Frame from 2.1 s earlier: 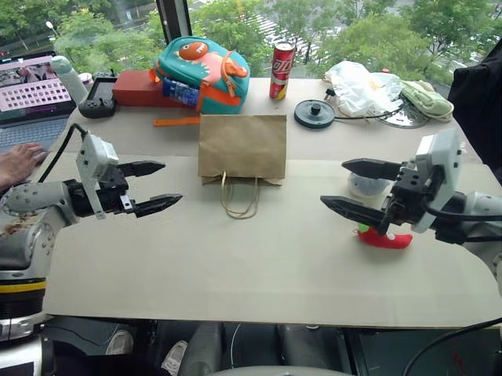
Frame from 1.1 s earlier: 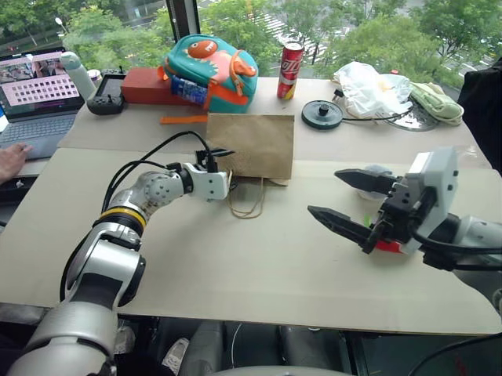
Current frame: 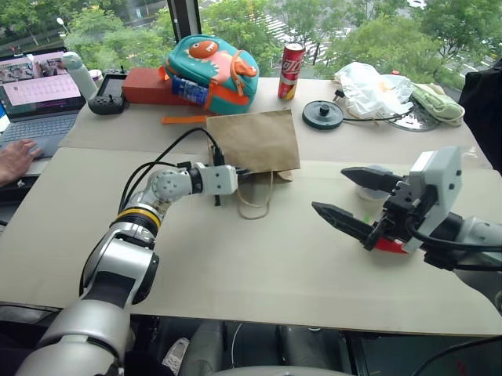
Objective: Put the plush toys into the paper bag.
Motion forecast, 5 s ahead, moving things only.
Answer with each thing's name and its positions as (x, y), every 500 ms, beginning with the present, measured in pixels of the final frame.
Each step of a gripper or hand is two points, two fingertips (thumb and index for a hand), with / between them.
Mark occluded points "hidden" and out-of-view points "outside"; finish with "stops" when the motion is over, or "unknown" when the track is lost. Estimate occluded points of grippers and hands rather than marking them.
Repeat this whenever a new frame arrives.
brown paper bag: (253, 146) (255, 156) (255, 168) (256, 170) (257, 169) (257, 168) (259, 167) stops
grey round plush toy: (375, 183) (372, 181) (369, 180) (368, 179) (368, 179) (368, 179) (368, 179) (369, 179) (372, 179) (376, 178) (371, 149)
left gripper: (249, 170)/(249, 172) (253, 170)/(253, 173) (253, 175)/(253, 178) (253, 166)/(253, 169) (251, 152)/(251, 155) (249, 137)/(249, 140) (251, 144)/(251, 147) (253, 145)/(253, 148) (254, 146)/(254, 149) (254, 146)/(254, 149) (251, 141)/(251, 144)
right gripper: (340, 171)/(311, 204) (321, 186)/(302, 206) (295, 205)/(289, 210) (274, 207)/(271, 209) (266, 206)/(263, 209) (259, 206)/(256, 208) (267, 204)/(264, 206) (307, 193)/(297, 197) (358, 179)/(338, 185) (387, 169)/(366, 177) (376, 145)/(357, 152)
human hand: (41, 151)/(36, 143) (35, 154)/(29, 147) (31, 157)/(26, 150) (32, 158)/(25, 151) (32, 158)/(26, 151) (32, 159)/(26, 151) (33, 158)/(27, 151) (33, 158)/(27, 151) (34, 159)/(29, 152) (36, 158)/(32, 151) (39, 156)/(35, 149)

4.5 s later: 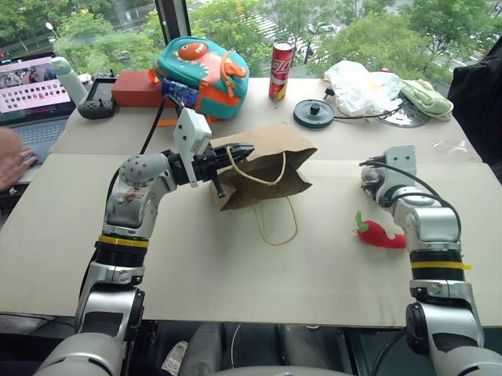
brown paper bag: (261, 165) (261, 164) (267, 168) (269, 171) (271, 174) (273, 170) stops
grey round plush toy: (376, 178) (371, 149) (278, 190) (264, 184) (249, 179) stops
red chili plush toy: (383, 236) (383, 236) hidden hidden (383, 236) (383, 236) (383, 236) (383, 236) (369, 233) (331, 208) (296, 220)
left gripper: (254, 146)/(254, 149) (251, 141)/(251, 144) (256, 132)/(256, 136) (259, 133)/(259, 136) (261, 134)/(261, 137) (260, 133)/(260, 136) (263, 134)/(263, 137) (263, 135)/(263, 138) (262, 135)/(262, 138) (263, 131)/(263, 134) (265, 128)/(265, 131)
right gripper: (387, 169)/(366, 177) (376, 145)/(357, 152) (285, 186)/(265, 198) (273, 173)/(255, 185) (260, 158)/(246, 172) (306, 168)/(280, 190) (376, 208)/(352, 227) (378, 224)/(369, 242) (369, 222)/(361, 237) (333, 204)/(322, 215) (300, 218)/(288, 230)

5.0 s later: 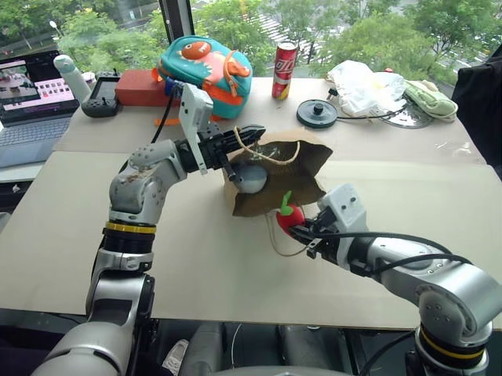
brown paper bag: (275, 171) (274, 171) (267, 168) (266, 167) (268, 167) (268, 167) (268, 167) (271, 167) (274, 173) (264, 181) (265, 182)
grey round plush toy: (250, 178) (250, 178) (253, 181) (251, 180) (250, 181) (251, 181) (252, 180) (256, 181) (261, 191) (253, 194) (253, 194)
red chili plush toy: (296, 220) (285, 189) (289, 164) (287, 168) (283, 168) (285, 168) (285, 168) (286, 164) hidden hidden hidden
left gripper: (265, 128)/(265, 131) (267, 126)/(267, 129) (270, 128)/(270, 131) (271, 129)/(271, 132) (270, 132)/(270, 135) (270, 135)/(270, 138) (272, 136)/(272, 139) (273, 134)/(273, 137) (262, 127)/(262, 130) (254, 141)/(255, 145) (237, 155)/(242, 164)
right gripper: (300, 218)/(288, 230) (291, 186)/(279, 198) (293, 161)/(282, 174) (300, 159)/(276, 175) (312, 191)/(285, 209) (298, 212)/(281, 230) (291, 213)/(288, 216) (297, 190)/(293, 193) (294, 160)/(291, 163) (276, 183)/(273, 186) (286, 196)/(283, 199)
human hand: outside outside outside (19, 158)/(24, 149) (21, 157)/(26, 149) (19, 154)/(25, 148) (17, 154)/(23, 147) (20, 154)/(24, 146) (13, 152)/(17, 147) (10, 146)/(13, 142) (13, 149)/(17, 144)

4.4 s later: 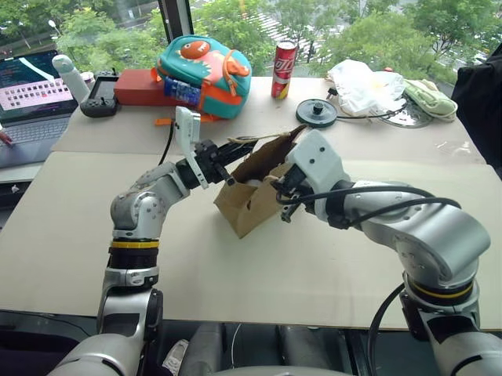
brown paper bag: (264, 181) (265, 182) (265, 182) (265, 183) (265, 183) (265, 183) (270, 185) (282, 189) (280, 191) (271, 192) (263, 194)
left gripper: (258, 139)/(257, 142) (240, 153)/(245, 160) (222, 167)/(232, 178) (212, 179)/(227, 196) (224, 186)/(239, 211) (234, 192)/(249, 221) (242, 194)/(254, 217) (249, 200)/(252, 206) (243, 197)/(245, 200) (231, 191)/(233, 195) (220, 186)/(222, 189)
right gripper: (274, 181)/(271, 183) (284, 194)/(281, 196) (293, 206)/(291, 209) (295, 233)/(293, 236) (274, 209)/(271, 212) (260, 196)/(257, 198) (256, 193)/(253, 196) (257, 193)/(255, 195) (277, 191)/(274, 193) (307, 187)/(305, 189) (338, 183)/(336, 186)
human hand: (9, 146)/(13, 141) (12, 148)/(16, 144) (16, 151)/(20, 146) (10, 152)/(13, 147) (10, 146)/(13, 139) (9, 144)/(14, 135) (14, 146)/(18, 138) (27, 150)/(29, 144) (36, 151)/(34, 144) (40, 152)/(37, 144) (44, 154)/(39, 145)

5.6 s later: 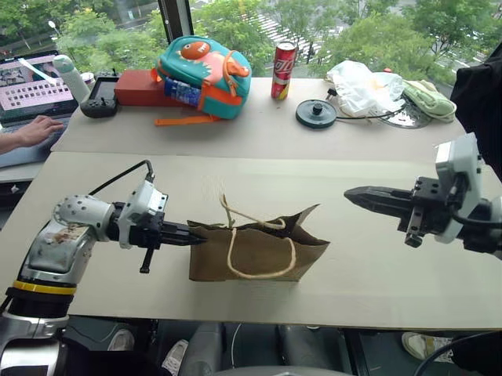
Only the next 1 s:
left gripper: (206, 237)/(208, 240) (197, 212)/(201, 238) (169, 205)/(166, 225)
right gripper: (345, 192)/(344, 195) (341, 202)/(340, 204) (337, 206)/(336, 208)

